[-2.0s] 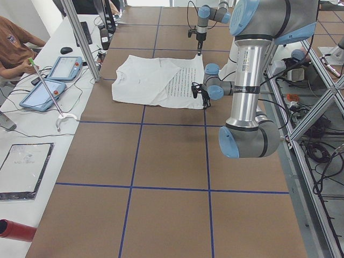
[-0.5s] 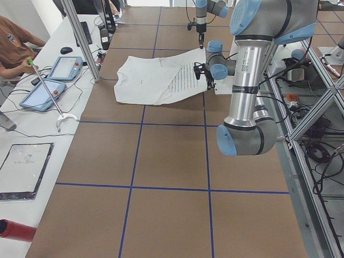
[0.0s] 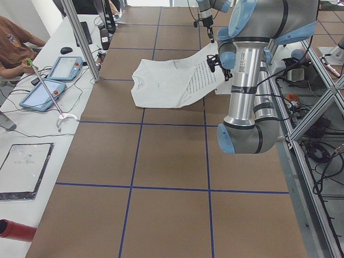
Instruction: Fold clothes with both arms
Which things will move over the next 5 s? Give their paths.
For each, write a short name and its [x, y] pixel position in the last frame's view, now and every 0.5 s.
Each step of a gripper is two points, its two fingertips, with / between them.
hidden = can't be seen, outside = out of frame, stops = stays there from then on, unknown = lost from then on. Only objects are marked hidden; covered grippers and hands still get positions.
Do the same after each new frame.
white printed T-shirt: [175, 81] [171, 81] [167, 82] [163, 82] [161, 82] [159, 82] stops
robot's left gripper: [226, 81]/[226, 81] [217, 79]/[216, 79] [195, 83]/[195, 82] [177, 84]/[177, 84] [162, 85]/[162, 85] [150, 94]/[149, 94] [145, 99]/[145, 99] stops
robot's right gripper: [213, 43]/[213, 43] [203, 45]/[203, 45] [184, 41]/[184, 41] [173, 41]/[173, 41] [162, 41]/[162, 41] [155, 46]/[155, 46] [152, 46]/[152, 46] [151, 45]/[151, 45] [151, 46]/[151, 46] [152, 47]/[152, 47] [149, 50]/[149, 50]

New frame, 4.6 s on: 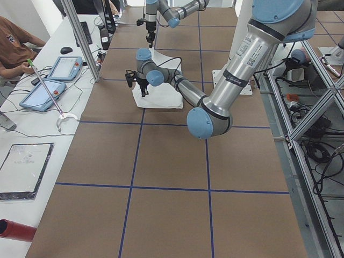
robot's left gripper: [144, 97]/[144, 96] [144, 97]/[144, 97] [145, 100]/[143, 95] [146, 100]/[142, 90] [147, 96]/[142, 86] [149, 93]/[143, 83] stops
robot's right gripper: [151, 48]/[151, 48] [149, 50]/[149, 50] [148, 51]/[149, 50] [151, 52]/[155, 50] [166, 55]/[169, 52] [175, 59]/[177, 55] [178, 62]/[180, 58] [180, 60]/[180, 59] [181, 59]/[181, 59] [180, 60]/[181, 57] [179, 61]/[181, 57]

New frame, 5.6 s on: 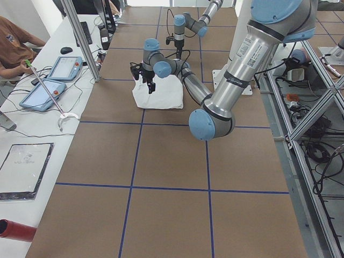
white printed T-shirt: [158, 84] [160, 82] [165, 75] [173, 72] [181, 68] [188, 64] [188, 64] [188, 64] [187, 65] [186, 65] [182, 67]
robot's left gripper: [150, 94]/[145, 84] [150, 93]/[145, 83] [151, 92]/[145, 82] [151, 92]/[146, 82] [153, 92]/[148, 82] [162, 88]/[158, 78] [185, 85]/[180, 75] [194, 86]/[188, 77] [193, 90]/[188, 82] [188, 86]/[188, 85] [182, 84]/[182, 84]
robot's right gripper: [179, 62]/[180, 60] [180, 59]/[180, 59] [184, 49]/[184, 48] [201, 45]/[201, 45] [220, 47]/[220, 47] [218, 49]/[217, 46] [195, 43]/[197, 40] [186, 39]/[188, 37] stops

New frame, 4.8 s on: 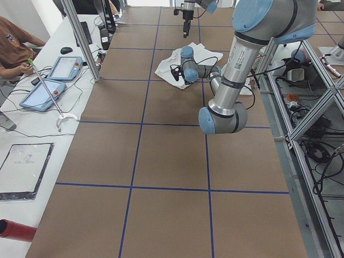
white printed T-shirt: [186, 65] [179, 69] [171, 73] [163, 77] [156, 79] stops
robot's left gripper: [186, 84]/[186, 84] [175, 85]/[175, 84] [155, 88]/[155, 87] [137, 86]/[137, 86] [125, 86]/[125, 86] [121, 91]/[119, 83] [123, 98]/[121, 86] [137, 97]/[134, 85] [151, 84]/[148, 73] [157, 92]/[154, 81] [159, 98]/[155, 86]
robot's right gripper: [185, 38]/[187, 36] [185, 39]/[187, 37] [185, 41]/[187, 38] [184, 41]/[186, 39] [184, 41]/[186, 39] [182, 41]/[184, 39] [180, 45]/[180, 41] [179, 55]/[177, 48] [183, 64]/[178, 57] [185, 72]/[179, 65] [187, 74]/[182, 68]

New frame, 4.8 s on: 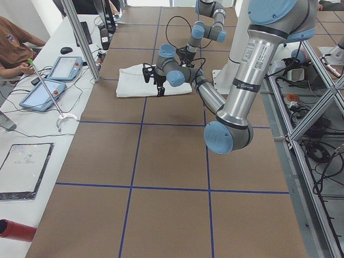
robot's left gripper: [158, 96]/[155, 85] [159, 97]/[156, 86] [159, 97]/[156, 86] [159, 98]/[156, 86] [159, 97]/[156, 86] [159, 96]/[156, 85] [159, 95]/[156, 84] [159, 94]/[156, 82] [164, 92]/[162, 80] [185, 85]/[180, 75] [190, 88]/[185, 79]
robot's right gripper: [186, 74]/[181, 67] [187, 75]/[183, 70] [188, 76]/[184, 71] [187, 76]/[184, 73] [183, 72]/[183, 71] [181, 63]/[181, 63] [183, 57]/[183, 57] [181, 57]/[177, 51] [172, 57]/[167, 50] [167, 52]/[163, 45] [166, 51]/[163, 45]

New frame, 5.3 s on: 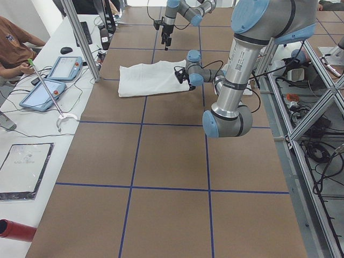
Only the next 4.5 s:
robot's left gripper: [190, 90]/[185, 81] [193, 91]/[188, 83] [193, 90]/[189, 83] [192, 89]/[190, 85] [191, 86]/[191, 86] [194, 85]/[194, 85] stops
robot's right gripper: [166, 51]/[163, 45] [166, 51]/[163, 45] [166, 50]/[163, 45] [166, 50]/[163, 45] [166, 50]/[164, 45] [175, 56]/[174, 51] [186, 65]/[187, 59] [187, 68]/[189, 61] [187, 70]/[190, 63] [187, 72]/[190, 65]

